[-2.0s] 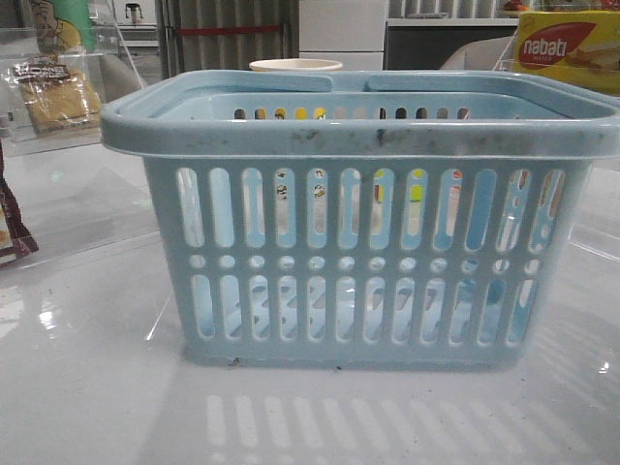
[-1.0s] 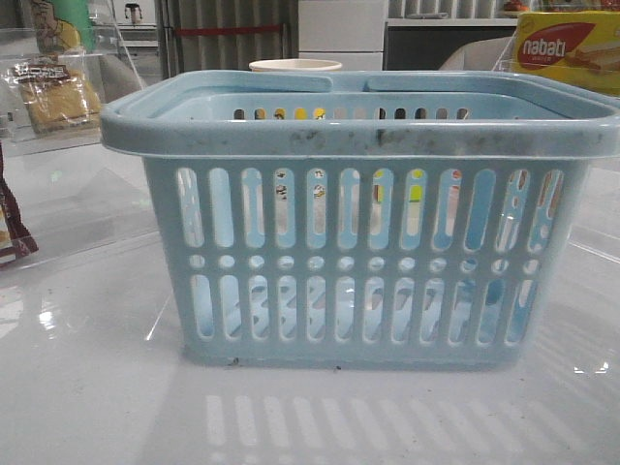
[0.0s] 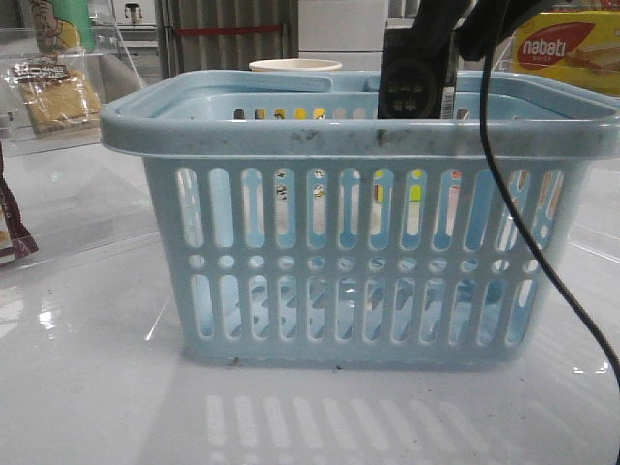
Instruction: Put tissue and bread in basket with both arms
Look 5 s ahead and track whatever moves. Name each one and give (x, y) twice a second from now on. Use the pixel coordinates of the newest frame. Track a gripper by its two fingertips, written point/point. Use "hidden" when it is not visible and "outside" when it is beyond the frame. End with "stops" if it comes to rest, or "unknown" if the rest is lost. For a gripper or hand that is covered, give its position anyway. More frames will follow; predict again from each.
black tissue pack: (418, 79) (404, 152) (390, 225) (379, 284) stops
bread in clear wrapper: (55, 95) (55, 95) (55, 95) (55, 95) (56, 95) (57, 95) (56, 94) hidden hidden hidden (299, 224)
left gripper: outside outside outside outside (17, 72)/(33, 81) (29, 101)/(46, 107) (10, 107)/(31, 106) outside outside outside (244, 89)/(298, 107)

